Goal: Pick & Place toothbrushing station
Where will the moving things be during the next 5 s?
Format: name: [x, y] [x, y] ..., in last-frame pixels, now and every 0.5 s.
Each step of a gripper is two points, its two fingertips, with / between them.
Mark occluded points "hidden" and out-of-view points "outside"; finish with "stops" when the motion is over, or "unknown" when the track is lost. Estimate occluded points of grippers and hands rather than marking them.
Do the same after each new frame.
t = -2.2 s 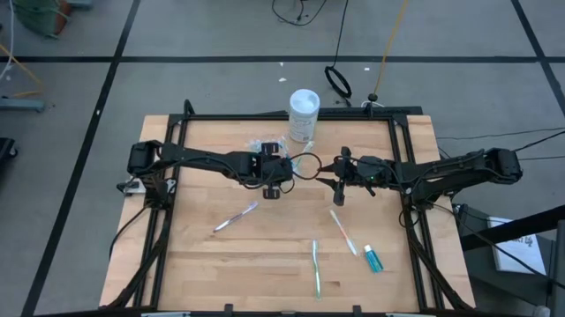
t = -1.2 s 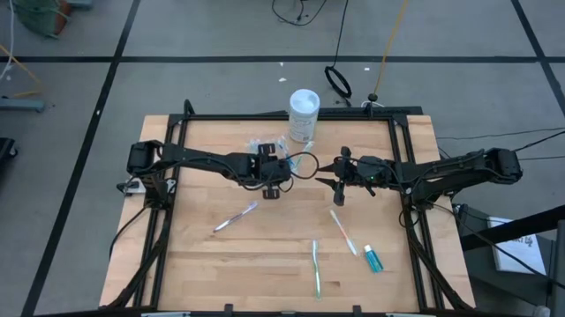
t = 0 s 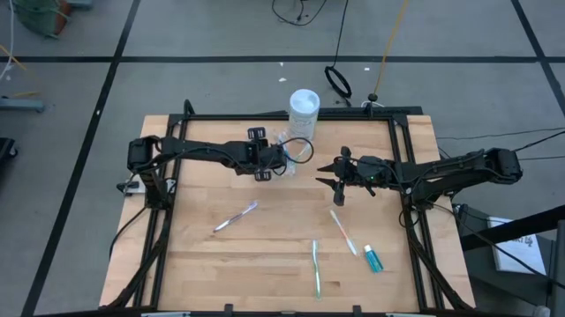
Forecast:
orange and white toothbrush: [343, 232] [343, 232] [343, 232] [344, 232] [348, 230] [351, 227] [348, 218] [315, 180] [289, 150] stops
teal toothpaste tube: [373, 259] [373, 259] [373, 259] [374, 259] [378, 258] [382, 257] [386, 256] [390, 255] stops
robot's left gripper: [265, 144]/[266, 152] [266, 146]/[268, 154] [234, 152]/[238, 161] [238, 196]/[238, 204] [239, 197]/[238, 205] [239, 197]/[239, 205] [239, 196]/[239, 205] stops
robot's right gripper: [316, 177]/[318, 170] [316, 177]/[318, 170] [316, 180]/[317, 173] [310, 199]/[311, 192] [335, 229]/[338, 223] [335, 218]/[338, 213] [330, 210]/[330, 209] [296, 154]/[296, 153] [286, 137]/[287, 136] [282, 151]/[283, 150] [281, 156]/[284, 151]

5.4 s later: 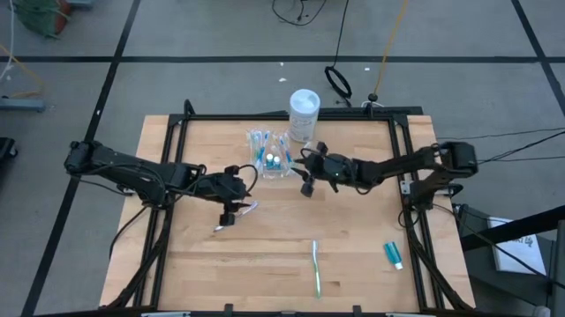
purple and white toothbrush: [237, 217] [237, 217] [239, 215] [259, 198] [290, 166] [292, 161] stops
robot's left gripper: [251, 196]/[250, 205] [249, 206]/[252, 213] [249, 209]/[251, 214] [279, 203]/[279, 203] [296, 149]/[296, 150] [300, 148]/[300, 148] [294, 157]/[294, 157] [286, 155]/[289, 158] [282, 155]/[287, 161] [284, 159]/[289, 165] [285, 159]/[289, 166]
robot's right gripper: [291, 166]/[293, 160] [309, 180]/[311, 174] [309, 180]/[311, 174] [308, 180]/[310, 174] [308, 180]/[310, 174] [308, 179]/[310, 173] [310, 181]/[312, 175] [316, 212]/[318, 208] [321, 238]/[324, 235] [309, 245]/[311, 240] [309, 249]/[309, 243]

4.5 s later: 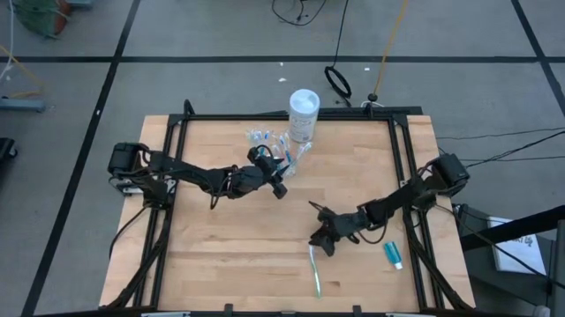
green and white toothbrush: [315, 269] [320, 274] [322, 259] [310, 237] [308, 224] [305, 216] [305, 213] [301, 205] [271, 182] [251, 164] [254, 161]
robot's left gripper: [284, 159]/[289, 165] [285, 159]/[289, 166] [285, 160]/[289, 166] [295, 166]/[297, 173] [288, 193]/[289, 200] [295, 200]/[297, 208] [301, 194]/[303, 203] [301, 201]/[301, 202] [285, 196]/[285, 197] [245, 160]/[245, 161] [246, 157]/[246, 157]
robot's right gripper: [310, 244]/[311, 239] [309, 250]/[309, 243] [307, 240]/[307, 239] [300, 214]/[300, 214] [300, 201]/[300, 201] [297, 194]/[297, 194] [296, 193]/[296, 193] [296, 192]/[296, 192] [298, 196]/[298, 192] stops

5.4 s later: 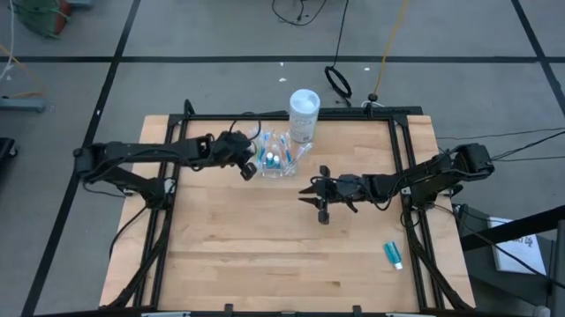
teal toothpaste tube: [393, 254] [393, 254] [393, 254] [393, 254] [393, 254] hidden [362, 236] [332, 196] [313, 202] [308, 202] [305, 203]
robot's left gripper: [249, 158]/[250, 158] [244, 155]/[248, 162] [232, 144]/[238, 152] [233, 138]/[239, 146] [238, 131]/[244, 140] [239, 131]/[245, 139] [239, 131]/[245, 140] [250, 151]/[253, 161] [277, 176]/[277, 188] [295, 191]/[294, 205] [311, 194]/[307, 211]
robot's right gripper: [299, 197]/[299, 192] [317, 207]/[318, 200] [379, 241]/[384, 237] [393, 252]/[400, 248] [395, 268]/[402, 265] [397, 269]/[403, 266] [364, 250]/[367, 248] [325, 201]/[328, 197] [310, 209]/[310, 204] [307, 205]/[307, 199] [303, 210]/[302, 205]

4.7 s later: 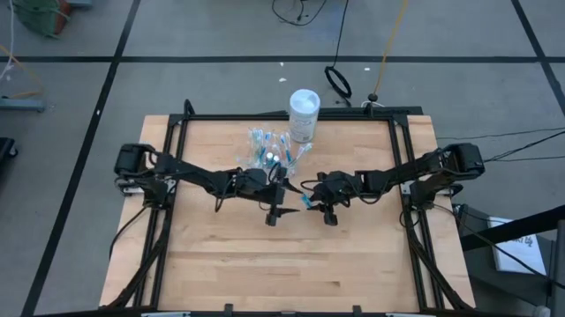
teal toothpaste tube: [306, 202] [304, 203] [302, 206] [301, 207] [299, 200] [298, 194] [290, 186] [292, 191] [295, 193] stops
robot's left gripper: [302, 193]/[298, 210] [307, 199]/[303, 213] [307, 205]/[304, 211] [306, 208]/[303, 213] [306, 211]/[303, 216] [301, 192]/[300, 196] [293, 183]/[292, 186] [295, 188]/[293, 190] [296, 191]/[294, 191] [301, 191]/[299, 190] [303, 191]/[300, 190]
robot's right gripper: [306, 207]/[306, 202] [303, 209]/[302, 204] [303, 210]/[302, 204] [303, 210]/[301, 203] [305, 211]/[303, 199] [312, 209]/[310, 196] [302, 190]/[303, 180] [300, 181]/[302, 172] [301, 180]/[300, 173] [300, 178]/[299, 173] [301, 180]/[300, 177]

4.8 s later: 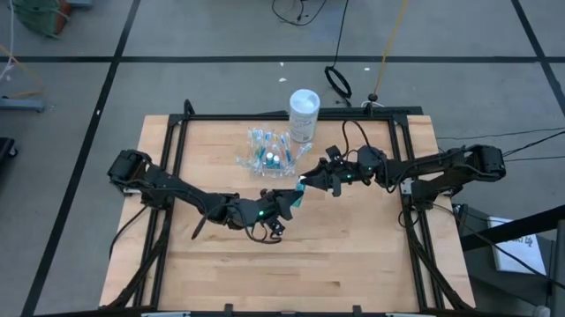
teal toothpaste tube: [298, 192] [298, 192] [298, 191] [297, 189] [294, 179] [287, 166] [277, 162] [274, 162] stops
robot's left gripper: [303, 191]/[300, 190] [303, 190]/[300, 190] [302, 189]/[300, 188] [295, 181]/[292, 186] [265, 157]/[267, 167] [242, 137]/[248, 150] [243, 136]/[248, 149] [247, 140]/[252, 153] [247, 141]/[253, 153] [243, 138]/[248, 150] [208, 134]/[215, 146]
robot's right gripper: [301, 180]/[300, 177] [301, 180]/[300, 177] [301, 179]/[300, 177] [301, 177]/[300, 175] [300, 169]/[300, 165] [279, 162]/[281, 157] [269, 159]/[271, 154] [271, 163]/[274, 158] [272, 164]/[276, 155] [284, 164]/[287, 154] [326, 152]/[329, 141]

